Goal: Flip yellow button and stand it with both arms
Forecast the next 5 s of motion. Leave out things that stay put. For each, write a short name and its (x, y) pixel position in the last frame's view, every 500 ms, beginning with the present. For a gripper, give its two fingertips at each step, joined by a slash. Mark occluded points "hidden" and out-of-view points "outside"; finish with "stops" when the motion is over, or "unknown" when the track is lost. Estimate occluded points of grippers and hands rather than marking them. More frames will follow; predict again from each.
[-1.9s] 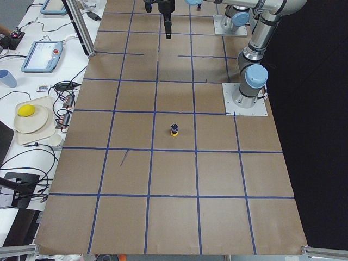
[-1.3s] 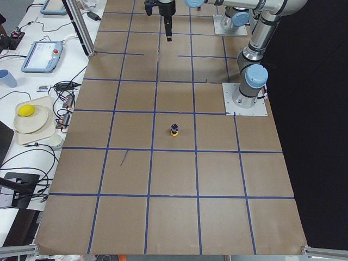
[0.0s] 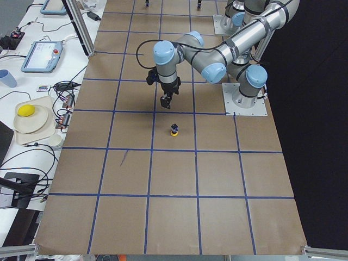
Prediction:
robot's left gripper: (170, 109)/(177, 95) (170, 125)/(181, 115) (168, 132)/(179, 123) (170, 132)/(179, 125) (172, 127)/(176, 123) (173, 100)/(176, 96) (180, 63)/(182, 57) (180, 32)/(182, 26) (178, 15)/(179, 9) (174, 3)/outside (175, 0)/outside

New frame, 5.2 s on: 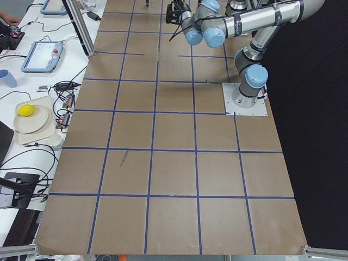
robot's left gripper: outside outside outside outside outside outside (174, 11)/outside (167, 28)/(165, 11) (162, 42)/(160, 25) (160, 50)/(163, 35) (160, 52)/(163, 39)
robot's right gripper: outside outside outside outside outside outside outside outside outside (168, 3)/(165, 2) (172, 3)/(169, 1)

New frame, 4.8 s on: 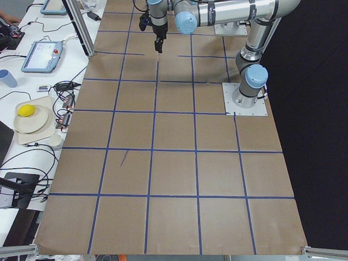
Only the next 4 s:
robot's left gripper: (160, 53)/(164, 40) (159, 49)/(161, 37) (158, 46)/(159, 34) (157, 45)/(158, 33) (158, 42)/(160, 31) stops
robot's right gripper: (171, 4)/(168, 2) (174, 0)/outside (174, 1)/outside (174, 1)/outside outside outside outside outside (162, 1)/outside

